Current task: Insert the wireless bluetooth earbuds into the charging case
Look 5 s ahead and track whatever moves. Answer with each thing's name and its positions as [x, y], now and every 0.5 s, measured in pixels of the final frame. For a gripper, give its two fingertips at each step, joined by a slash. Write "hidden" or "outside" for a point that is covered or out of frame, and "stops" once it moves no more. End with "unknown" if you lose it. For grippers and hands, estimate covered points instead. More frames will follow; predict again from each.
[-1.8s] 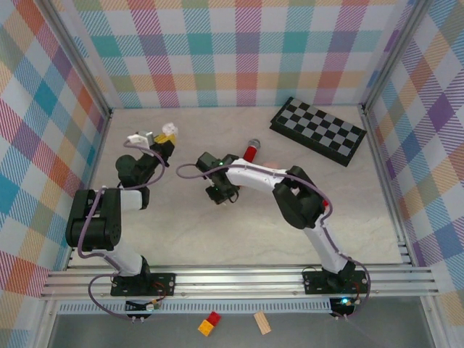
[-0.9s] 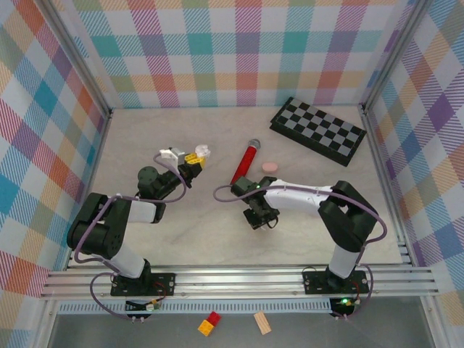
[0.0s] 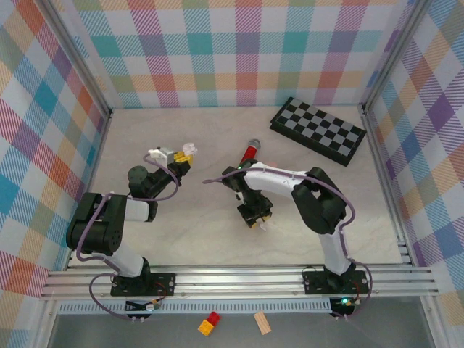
round white charging case: [190, 149] [191, 150] [191, 150] [190, 150] [198, 152] [219, 158] [239, 165] [258, 170] [258, 168] stops
robot's left gripper: [188, 155]/[190, 156] [189, 155]/[191, 156] [189, 155]/[191, 156] [189, 155]/[191, 156] [189, 154]/[190, 155] [213, 161]/[214, 163] [240, 172]/[242, 174] [256, 175]/[258, 177] stops
robot's right gripper: [256, 226]/[264, 221] [257, 227]/[264, 222] [259, 229]/[266, 224] [259, 229]/[264, 226] [259, 223]/[263, 221] [257, 199]/[261, 198] [257, 177]/[261, 177] [257, 164]/[261, 165] stops

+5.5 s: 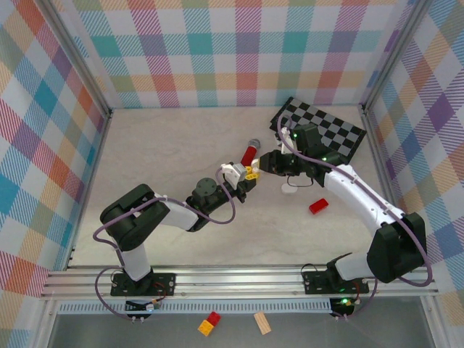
round white charging case: [257, 165] [257, 164] [257, 163] [258, 163] [258, 163] [259, 163] [261, 167] [263, 170] [255, 171] [246, 172] [241, 172]
robot's left gripper: [256, 171]/[258, 173] [257, 170]/[258, 171] [257, 169]/[258, 171] [258, 170]/[260, 171] [258, 169]/[260, 171] [259, 169]/[261, 171] [261, 172]/[262, 173] [259, 174]/[261, 176] [255, 170]/[256, 172] [240, 165]/[241, 167] [238, 175]/[238, 177]
robot's right gripper: [258, 165]/[262, 166] [259, 165]/[263, 166] [258, 166]/[267, 169] [257, 162]/[267, 164] [256, 163]/[266, 165] [253, 164]/[260, 166] [258, 157]/[268, 158] [251, 161]/[260, 161] [254, 163]/[263, 162] [257, 180]/[266, 169] [246, 178]/[250, 169]

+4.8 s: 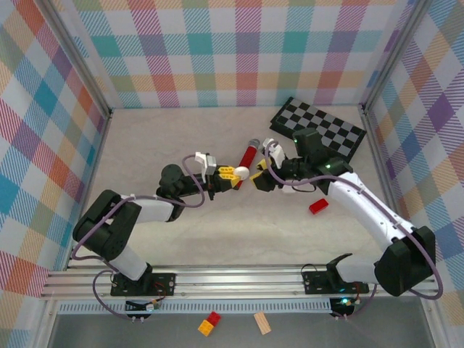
round white charging case: [241, 173] [240, 172] [239, 173] [239, 174] [249, 180] [259, 186] [262, 192] stops
robot's left gripper: [238, 174]/[239, 176] [238, 175]/[239, 177] [239, 177]/[239, 179] [239, 178]/[239, 180] [229, 165]/[234, 185] [231, 175]/[239, 201] [233, 187]/[240, 213] [213, 174]/[228, 194] [155, 172]/[181, 177] [146, 176]/[170, 174] [147, 170]/[171, 168]
robot's right gripper: [251, 180]/[257, 169] [243, 177]/[245, 171] [241, 181]/[242, 173] [241, 180]/[242, 176] [247, 180]/[249, 177] [264, 193]/[267, 193] [260, 192]/[264, 193] [257, 179]/[274, 180] [299, 156]/[324, 155] [306, 169]/[330, 170] [306, 167]/[329, 167]

